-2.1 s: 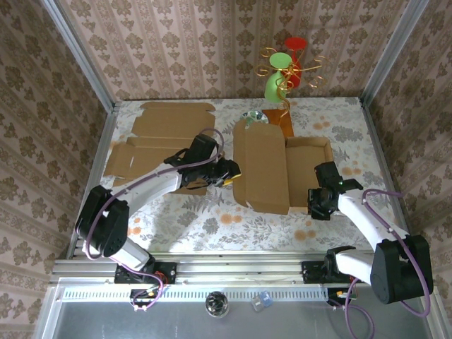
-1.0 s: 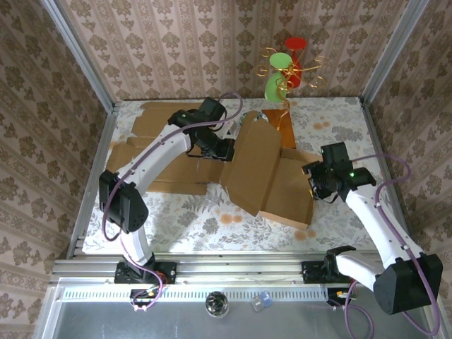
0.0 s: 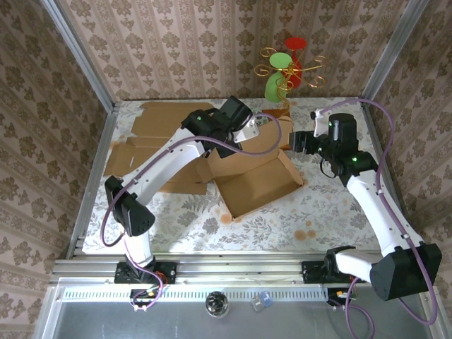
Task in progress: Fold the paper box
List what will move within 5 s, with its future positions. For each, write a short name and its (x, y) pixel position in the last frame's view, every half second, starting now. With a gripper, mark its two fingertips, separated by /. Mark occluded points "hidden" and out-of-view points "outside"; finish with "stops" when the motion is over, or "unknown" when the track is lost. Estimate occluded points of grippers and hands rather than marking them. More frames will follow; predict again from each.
brown cardboard box with hinged lid: (251, 167) (248, 173) (248, 173) (248, 171) (249, 169) (249, 168) (249, 168) (249, 168) (250, 167) (257, 170) (262, 170)
robot's left gripper: (228, 140)/(228, 140) (228, 141)/(228, 141) (227, 140)/(227, 140) (227, 140)/(227, 140) (228, 127)/(232, 143) (181, 128)/(199, 141) (178, 155)/(192, 161) (191, 148)/(201, 154) (204, 149)/(205, 149) (215, 147)/(215, 147) (226, 136)/(227, 136)
robot's right gripper: (293, 134)/(312, 132) (291, 148)/(307, 141) (286, 149)/(301, 142) (287, 143)/(293, 140) (289, 143)/(290, 143) (290, 144)/(291, 144) (290, 144)/(291, 144) (290, 144)/(291, 144) (289, 144)/(290, 144) (298, 153)/(298, 152) (304, 159)/(305, 159)

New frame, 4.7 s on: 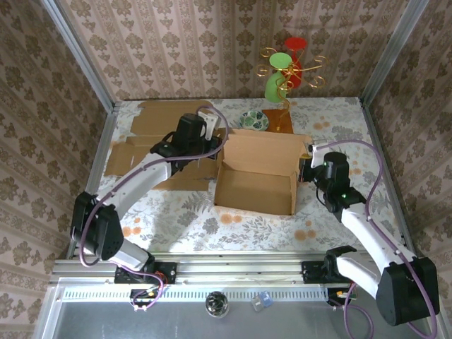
brown cardboard box with hinged lid: (260, 171) (263, 169) (266, 174) (268, 176) (268, 181) (266, 186) (262, 188) stops
robot's left gripper: (220, 142)/(220, 142) (229, 135)/(229, 135) (231, 144)/(231, 144) (233, 146)/(233, 146) (234, 148)/(234, 148) (233, 149)/(234, 149) (232, 148)/(233, 148) (232, 148)/(232, 148) (232, 148)/(232, 148) (232, 148)/(233, 148) (227, 162)/(230, 163)
robot's right gripper: (301, 158)/(302, 157) (306, 156)/(307, 156) (306, 161)/(307, 161) (297, 163)/(309, 165) (294, 164)/(312, 174) (289, 172)/(309, 185) (293, 156)/(310, 171) (306, 166)/(318, 184) (295, 177)/(301, 195) (294, 175)/(297, 188) (291, 182)/(297, 192)

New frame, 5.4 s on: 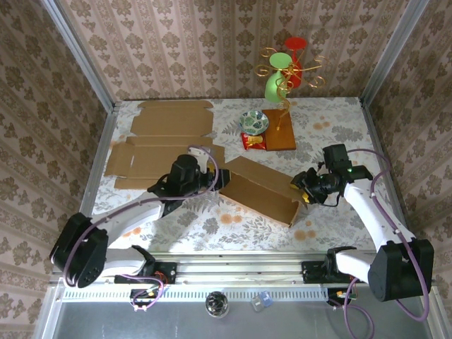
brown cardboard box with hinged lid: (261, 190) (261, 190) (262, 189) (263, 191) (264, 193) (265, 197) (266, 198) (268, 198) (271, 198) (270, 206) (266, 209)
robot's left gripper: (216, 169)/(229, 171) (193, 178)/(210, 172) (206, 160)/(227, 160) (215, 174)/(231, 176) (218, 182)/(232, 183) (207, 141)/(231, 151) (200, 158)/(214, 158) (213, 197)/(226, 195) (221, 202)/(231, 199) (230, 190)/(235, 188) (229, 182)/(237, 180)
robot's right gripper: (292, 186)/(299, 194) (293, 188)/(300, 196) (295, 189)/(304, 196) (297, 189)/(307, 197) (297, 199)/(308, 207) (299, 193)/(310, 200) (300, 188)/(312, 195) (299, 188)/(315, 198) (300, 192)/(317, 203) (304, 181)/(321, 192) (308, 185)/(323, 197)

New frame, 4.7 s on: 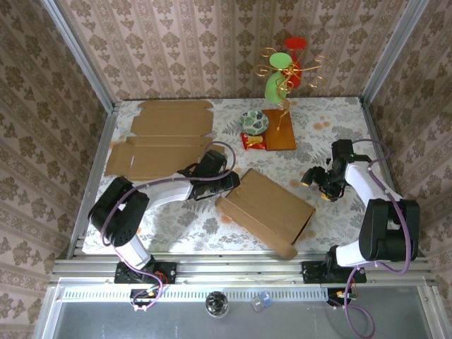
brown cardboard box with hinged lid: (268, 211) (265, 208) (262, 205) (259, 191) (259, 183) (258, 183) (257, 181) (256, 177) (254, 174) (256, 169) (258, 164)
robot's left gripper: (232, 183)/(238, 181) (228, 182)/(237, 180) (234, 180)/(244, 179) (218, 174)/(231, 175) (218, 160)/(229, 161) (224, 166)/(230, 166) (226, 165)/(226, 165) (223, 165)/(224, 165) (222, 163)/(222, 163) (221, 163)/(223, 163) (216, 149)/(227, 155)
robot's right gripper: (305, 183)/(321, 194) (298, 200)/(313, 214) (288, 222)/(299, 239) (288, 190)/(296, 200) (288, 182)/(302, 194) (284, 180)/(298, 192) (285, 178)/(298, 192) (282, 177)/(293, 190) (274, 169)/(282, 179) (275, 165)/(280, 174) (278, 160)/(282, 171)

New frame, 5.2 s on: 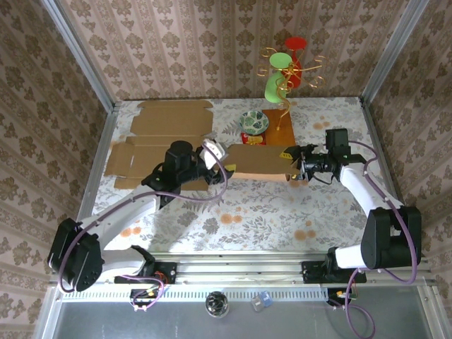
brown cardboard box with hinged lid: (259, 162) (258, 170) (256, 176) stops
robot's left gripper: (223, 150)/(234, 165) (226, 160)/(230, 182) (219, 164)/(224, 188) (222, 173)/(224, 195) (225, 172)/(226, 189) (226, 174)/(226, 185) (233, 173)/(234, 183) (235, 171)/(238, 182) stops
robot's right gripper: (280, 157)/(283, 169) (281, 165)/(283, 178) (278, 167)/(280, 180) (275, 173)/(276, 186) (274, 174)/(275, 188) (277, 171)/(277, 189) (309, 162)/(308, 182) (293, 170)/(298, 187) (286, 164)/(290, 177) (287, 167)/(289, 175) (297, 152)/(305, 162)

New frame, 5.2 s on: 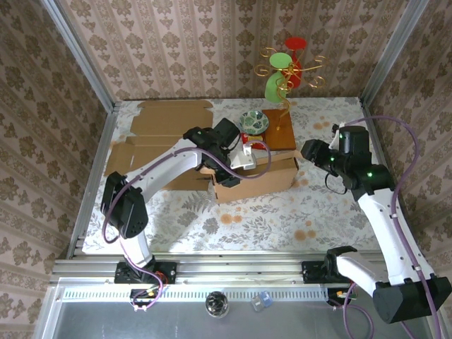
robot's left gripper: (234, 174)/(236, 183) (231, 177)/(232, 185) (231, 176)/(232, 185) (230, 176)/(232, 185) (230, 176)/(232, 184) (229, 174)/(231, 184) (223, 159)/(234, 177) (198, 151)/(213, 165) (198, 158)/(209, 168) (200, 163)/(208, 170) (204, 167)/(207, 170)
robot's right gripper: (304, 147)/(316, 154) (293, 160)/(304, 159) (292, 158)/(298, 156) (294, 159)/(295, 158) (294, 159)/(294, 159) stops

